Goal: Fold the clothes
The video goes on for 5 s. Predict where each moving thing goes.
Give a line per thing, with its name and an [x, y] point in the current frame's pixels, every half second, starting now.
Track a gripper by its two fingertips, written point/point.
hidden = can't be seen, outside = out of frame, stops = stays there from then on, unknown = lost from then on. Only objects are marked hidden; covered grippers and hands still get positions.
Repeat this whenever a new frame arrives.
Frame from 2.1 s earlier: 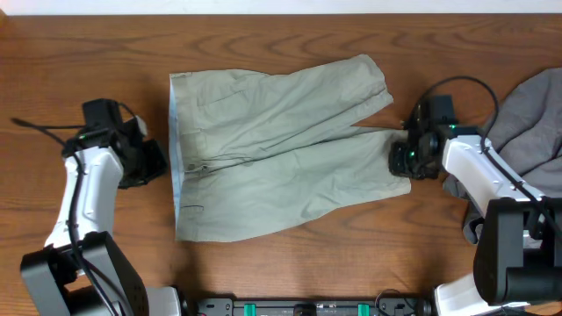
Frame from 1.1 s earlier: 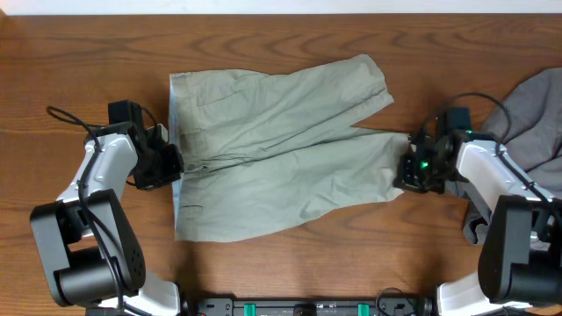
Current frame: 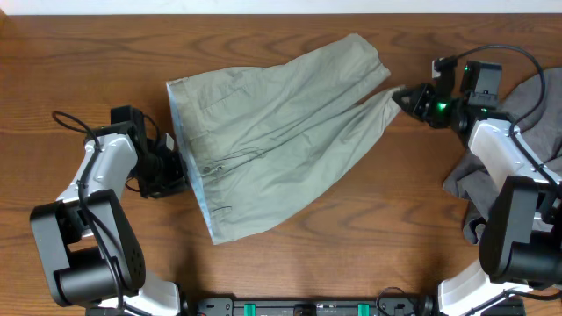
khaki shorts: [273, 140] [273, 138] [270, 132] [262, 120] [251, 118] [248, 121] [248, 122] [246, 121] [243, 118] [250, 113] [252, 112]
robot's left gripper: [186, 188]/[190, 186] [210, 209]/[217, 205] [219, 205]/[220, 205] [164, 151]/[165, 150] [143, 153]/[143, 153] [142, 157]/[143, 157] [142, 157]/[143, 157] [142, 156]/[142, 155] [142, 156]/[142, 155] [144, 155]/[145, 155] [139, 176]/[160, 163]
robot's right gripper: [394, 95]/[394, 95] [393, 91]/[393, 91] [393, 100]/[393, 100] [377, 120]/[377, 120] [368, 123]/[379, 127] [359, 154]/[368, 156] [360, 166]/[371, 167] [355, 176]/[355, 176] [349, 128]/[349, 128] [374, 101]/[374, 101] [372, 97]/[372, 97]

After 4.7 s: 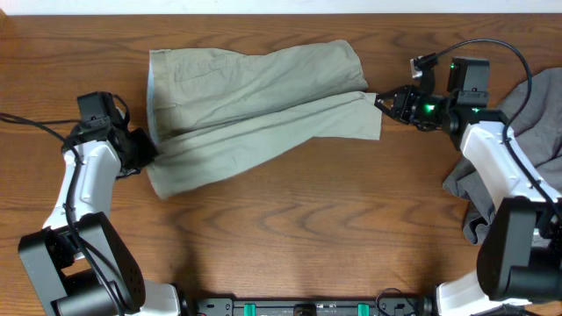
khaki shorts: [253, 111] [252, 113] [252, 113] [249, 118] [241, 138] [238, 149] [240, 157] [242, 164] [247, 170] [260, 170] [272, 169]
robot's left gripper: [141, 159]/[148, 155] [146, 197]/[166, 182] [172, 209]/[183, 198] [172, 209]/[173, 208] [137, 223]/[138, 222] [132, 227]/[133, 226] [125, 234]/[133, 224] [114, 237]/[133, 214] [135, 199]/[149, 185] [163, 192]/[176, 183] [164, 160]/[179, 151]
robot's right gripper: [373, 99]/[373, 99] [372, 97]/[372, 97] [372, 97]/[372, 97] [376, 116]/[376, 116] [379, 175]/[379, 175] [386, 189]/[386, 189] [394, 205]/[405, 208] [371, 132]/[383, 133] [352, 152]/[352, 152] [396, 159]/[399, 160] [395, 103]/[408, 106]

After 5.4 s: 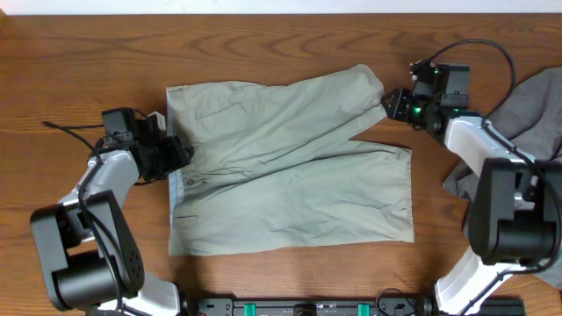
khaki shorts: [283, 169] [283, 169] [283, 169] [283, 169] [283, 169] [283, 170] [290, 173] [304, 177] [304, 177] [316, 173] [334, 169]
robot's right gripper: [383, 99]/[393, 101] [377, 107]/[381, 108] [382, 100]/[392, 101] [384, 107]/[396, 109] [377, 107]/[392, 109] [378, 117]/[378, 117] [402, 119]/[402, 119] [421, 139]/[439, 143] [403, 114]/[421, 120] [400, 95]/[400, 95] [441, 102]/[442, 103]

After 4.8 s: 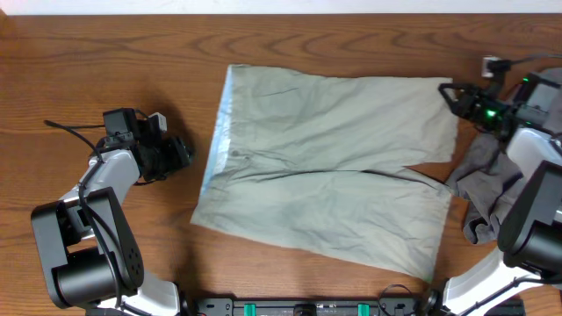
khaki shorts: [333, 168] [336, 170] [336, 170] [336, 169] [336, 169] [336, 169] [333, 169] [316, 166] [299, 163] stops
robot's left gripper: [178, 160]/[193, 153] [178, 159]/[193, 152] [197, 143]/[210, 139] [228, 147]/[244, 148] [230, 144]/[243, 145] [234, 150]/[245, 151] [243, 147]/[244, 147] [210, 118]/[211, 118] [197, 124]/[197, 124] stops
robot's right gripper: [441, 87]/[441, 88] [449, 125]/[451, 127] [441, 108]/[457, 118] [430, 106]/[444, 115] [429, 106]/[443, 115] [429, 106]/[443, 115] [429, 109]/[442, 118] [427, 118]/[443, 130] [424, 142]/[435, 151] [424, 148]/[424, 148] [401, 143]/[402, 144]

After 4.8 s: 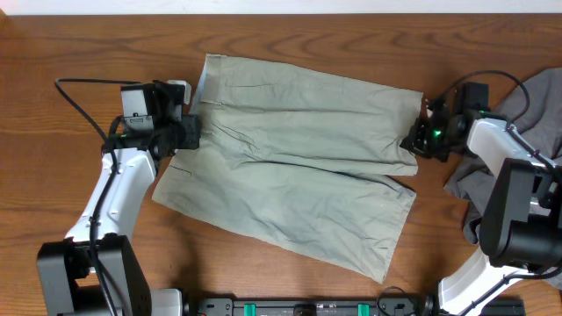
robot's left gripper: [194, 124]/[195, 124] [194, 124]/[195, 124] [194, 124]/[195, 124] [178, 124]/[179, 124] [164, 133]/[183, 131] [167, 126]/[188, 123] [192, 125]/[209, 124] [202, 132]/[218, 131] stops
robot's right gripper: [402, 144]/[402, 144] [408, 150]/[409, 150] [412, 151]/[413, 151] [414, 152]/[414, 152] [411, 149]/[418, 153] [428, 144]/[439, 151] [411, 131]/[421, 136] [405, 149]/[405, 149] [428, 184]/[428, 184] [431, 147]/[443, 153] [427, 109]/[437, 116]

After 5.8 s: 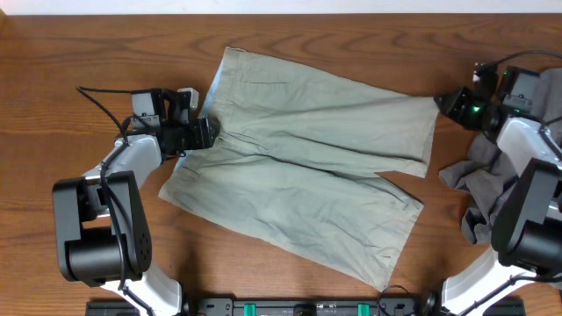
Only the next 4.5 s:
khaki shorts: [306, 164] [306, 164] [306, 164] [295, 160] [252, 145] [251, 145] [254, 142] [256, 139] [267, 137] [281, 136]
robot's left gripper: [202, 130]/[218, 129] [199, 127]/[218, 126] [218, 110]/[218, 110] [220, 117]/[221, 117] [167, 118]/[171, 116] [138, 102]/[156, 96] [148, 157]/[168, 150] [149, 168]/[174, 159] [155, 197]/[184, 185] [163, 219]/[192, 202]
robot's right gripper: [435, 97]/[442, 102] [420, 125]/[420, 125] [412, 130]/[416, 132] [412, 129]/[417, 132] [395, 134]/[401, 136] [343, 139]/[343, 139] [322, 179]/[322, 179] [345, 158]/[346, 158] [363, 139]/[371, 139] [368, 142]/[382, 143]

